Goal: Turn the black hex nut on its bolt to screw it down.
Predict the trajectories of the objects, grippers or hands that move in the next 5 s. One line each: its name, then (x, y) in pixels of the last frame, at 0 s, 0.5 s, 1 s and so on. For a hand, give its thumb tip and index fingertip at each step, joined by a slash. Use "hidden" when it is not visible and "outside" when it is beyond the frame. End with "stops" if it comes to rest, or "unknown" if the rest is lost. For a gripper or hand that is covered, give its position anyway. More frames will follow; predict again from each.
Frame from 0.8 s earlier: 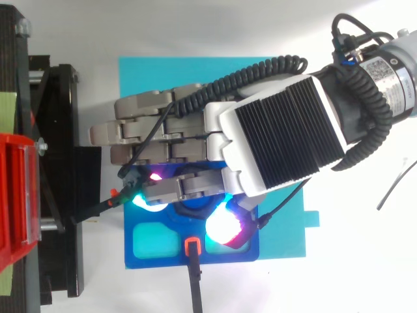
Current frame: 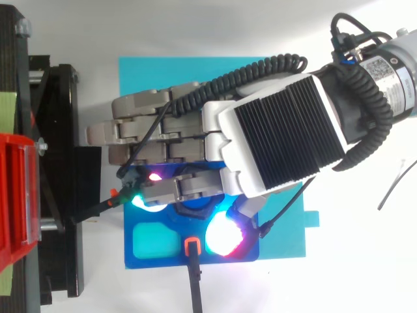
five-fingered robot hand: (220, 240)/(154, 202) (217, 247)/(153, 208) (215, 251)/(153, 211) (214, 250)/(153, 209) (214, 250)/(153, 209) (215, 249)/(154, 210) (215, 249)/(155, 210) (216, 250)/(155, 210) (216, 252)/(155, 209) (227, 267)/(158, 207) (277, 260)/(201, 185)

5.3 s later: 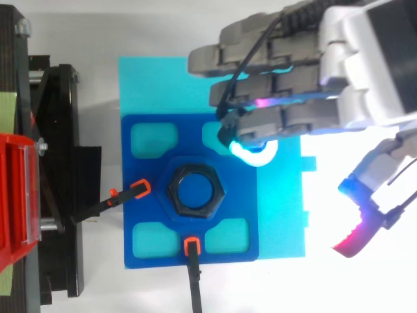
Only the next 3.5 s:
five-fingered robot hand: (331, 236)/(257, 156) (336, 231)/(278, 159) (360, 243)/(285, 175) (382, 249)/(294, 182) (399, 244)/(304, 175) (416, 239)/(315, 168) (416, 239)/(312, 168) (416, 239)/(310, 168)

